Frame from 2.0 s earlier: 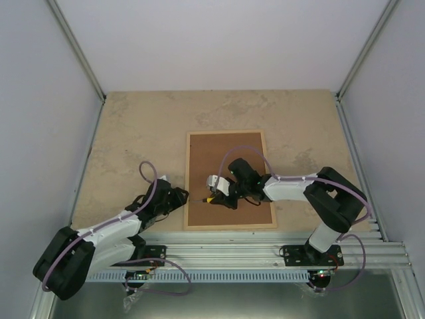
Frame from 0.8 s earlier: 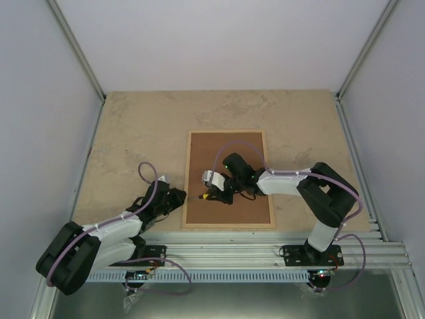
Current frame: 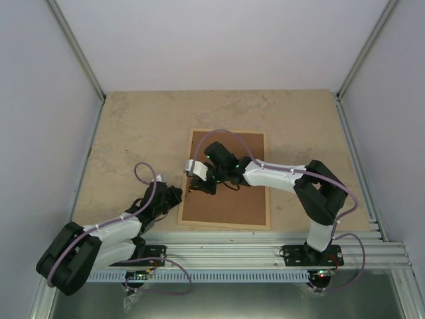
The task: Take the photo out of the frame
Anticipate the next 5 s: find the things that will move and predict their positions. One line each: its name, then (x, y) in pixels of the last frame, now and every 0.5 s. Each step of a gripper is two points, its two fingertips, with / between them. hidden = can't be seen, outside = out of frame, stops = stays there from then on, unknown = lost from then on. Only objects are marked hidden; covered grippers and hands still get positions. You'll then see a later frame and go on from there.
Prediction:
yellow-handled screwdriver: (194, 186) (191, 182) (185, 182) (194, 180) (210, 178) (211, 176) (212, 174) (212, 178) (207, 178) (207, 179) (210, 173)
robot's left gripper: (182, 191)/(182, 191) (185, 192)/(185, 192) (186, 195)/(187, 194) (179, 196)/(183, 193) (183, 190)/(189, 184) (196, 180)/(198, 171) (202, 174)/(201, 169) (195, 170)/(195, 170) (187, 168)/(187, 168) stops
robot's right gripper: (190, 188)/(190, 184) (185, 187)/(185, 184) (180, 188)/(181, 184) (187, 185)/(188, 181) (202, 180)/(203, 176) (204, 174)/(206, 170) (204, 173)/(206, 169) (208, 179)/(210, 175) (206, 186)/(211, 174) (208, 185)/(212, 171) (207, 180)/(208, 176)

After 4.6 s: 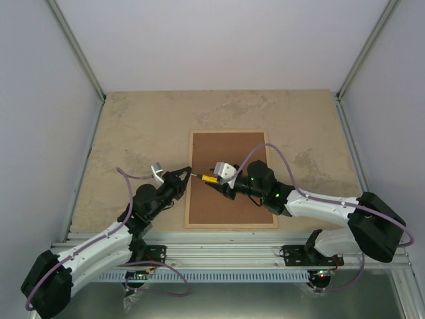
light wooden picture frame: (230, 177) (230, 177) (230, 177) (230, 177) (230, 177) (229, 181) (226, 190) (224, 196) stops
yellow-handled screwdriver: (207, 179) (210, 172) (214, 166) (217, 164) (220, 162) (221, 161) (219, 161) (213, 161) (208, 160) stops
brown backing board: (230, 177) (230, 177) (230, 177) (230, 177) (230, 177) (229, 181) (226, 190) (224, 196) stops
robot's left gripper: (190, 168)/(190, 168) (191, 169)/(191, 169) (180, 162)/(187, 158) (181, 154)/(194, 151) (187, 152)/(195, 151) (189, 154)/(191, 154) (185, 164)/(187, 164) (184, 168)/(187, 167) (178, 165)/(185, 164) (182, 164)/(187, 164) (184, 164)/(187, 163)
robot's right gripper: (206, 183)/(210, 171) (208, 180)/(209, 176) (219, 168)/(220, 165) (223, 166)/(225, 163) (225, 166)/(227, 162) (225, 165)/(227, 162) (225, 166)/(226, 163) (218, 166)/(219, 163) (213, 164)/(214, 161) (210, 163)/(211, 160) (209, 163)/(210, 160)

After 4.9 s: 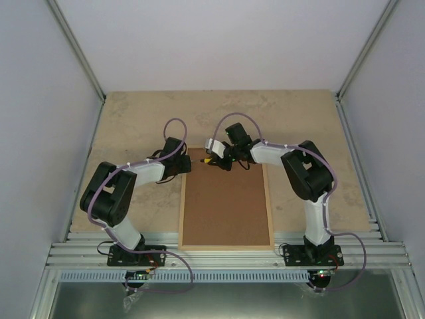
yellow-handled screwdriver: (206, 160) (205, 159) (204, 159) (204, 157) (202, 156) (199, 153) (206, 149) (239, 143) (285, 144) (294, 153) (281, 161)
robot's left gripper: (184, 164)/(187, 163) (184, 164)/(187, 163) (185, 163)/(188, 163) (185, 163)/(188, 163) (186, 162)/(188, 162) (184, 163)/(187, 163) (181, 166)/(185, 165) (174, 159)/(184, 155) (172, 168)/(184, 164) (175, 173)/(187, 170) (177, 178)/(189, 175)
robot's right gripper: (209, 163)/(210, 160) (209, 162)/(209, 159) (207, 162)/(208, 159) (206, 161)/(206, 158) (203, 158)/(204, 155) (198, 156)/(199, 153) (208, 151)/(209, 148) (239, 146)/(242, 143) (289, 144)/(292, 144) (297, 155)/(300, 156) (295, 155)/(304, 161)

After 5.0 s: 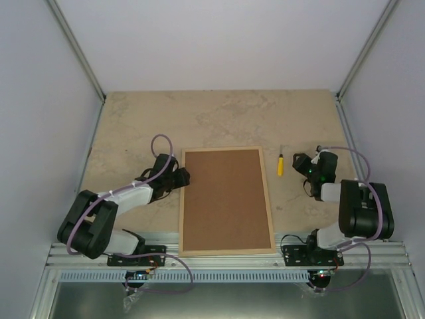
light wooden picture frame: (224, 200) (224, 200) (224, 197) (221, 175) (219, 165) (217, 158) stops
yellow-handled screwdriver: (280, 161) (270, 161) (275, 161) stops
brown backing board: (224, 200) (224, 200) (224, 197) (221, 175) (219, 165) (217, 158) stops
robot's left gripper: (177, 178)/(189, 175) (181, 181)/(188, 179) (181, 177)/(184, 176) (177, 159)/(180, 158) (174, 141)/(179, 140) (166, 158)/(176, 155) (172, 177)/(184, 174) (174, 188)/(183, 185) (178, 189)/(183, 188) (177, 188)/(180, 187) (175, 186)/(179, 186)
robot's right gripper: (295, 155)/(304, 161) (278, 154)/(290, 157) (269, 153)/(282, 155) (265, 154)/(279, 154) (262, 156)/(276, 155) (251, 157)/(264, 153) (238, 166)/(252, 159) (228, 180)/(240, 169) (223, 185)/(235, 172) (215, 203)/(222, 185) (211, 213)/(214, 195)

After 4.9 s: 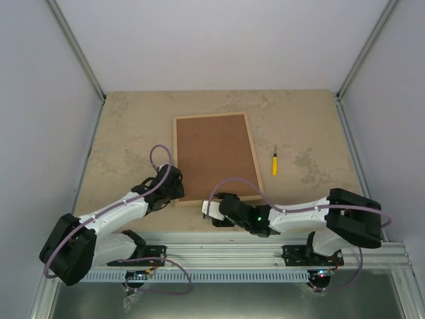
light wooden picture frame: (215, 158) (217, 157) (218, 157) (220, 155) (210, 153) (190, 150) (183, 142) (205, 140) (218, 152) (221, 162) (222, 168)
brown backing board: (215, 158) (217, 157) (218, 157) (220, 155) (210, 153) (191, 149) (175, 142) hidden hidden hidden hidden
cat photo with white border: hidden hidden hidden hidden hidden hidden hidden (201, 141) (215, 151) (220, 160) (220, 167)
robot's left gripper: (175, 186)/(178, 185) (177, 186)/(180, 185) (178, 185)/(181, 184) (177, 180)/(181, 179) (156, 167)/(165, 162) (142, 168)/(150, 161) (138, 169)/(146, 162) (140, 169)/(147, 163) (145, 171)/(153, 164) (152, 172)/(160, 166) (158, 178)/(168, 171)
robot's right gripper: (211, 213)/(215, 195) (211, 202)/(213, 189) (210, 191)/(211, 185) (212, 186)/(212, 183) (212, 179)/(213, 177) (205, 175)/(208, 172) (205, 169)/(207, 165) (228, 155)/(230, 154) (246, 162)/(247, 164) (253, 173)/(253, 175) (249, 182)/(249, 187)

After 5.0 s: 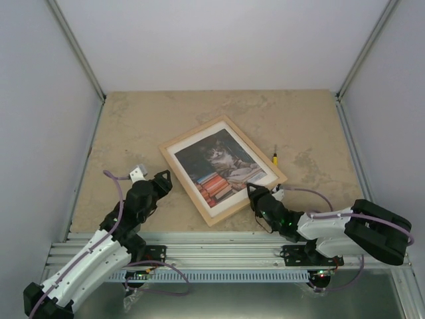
light wooden picture frame: (222, 169) (223, 172) (224, 171) (223, 172) (223, 172) (221, 173) (217, 175) (213, 177) (216, 174) (218, 171) (242, 152)
cat photo with white border: (220, 167) (222, 171) (222, 173) (222, 173) (222, 173) (222, 173) (220, 174) (216, 176) stops
robot's left gripper: (158, 179)/(168, 171) (160, 180)/(171, 172) (161, 182)/(174, 173) (165, 182)/(179, 174) (171, 187)/(186, 179) (177, 187)/(192, 180) (177, 186)/(191, 179) (171, 185)/(185, 178) (173, 177)/(187, 171) (174, 169)/(189, 162) (173, 167)/(189, 161)
robot's right gripper: (249, 184)/(250, 189) (247, 188)/(253, 201) (248, 192)/(263, 201) (254, 158)/(276, 159) (248, 152)/(265, 149) (249, 159)/(261, 156) (247, 161)/(255, 158) (247, 167)/(252, 165) (253, 167)/(258, 166) (254, 165)/(259, 164) (274, 153)/(279, 153)

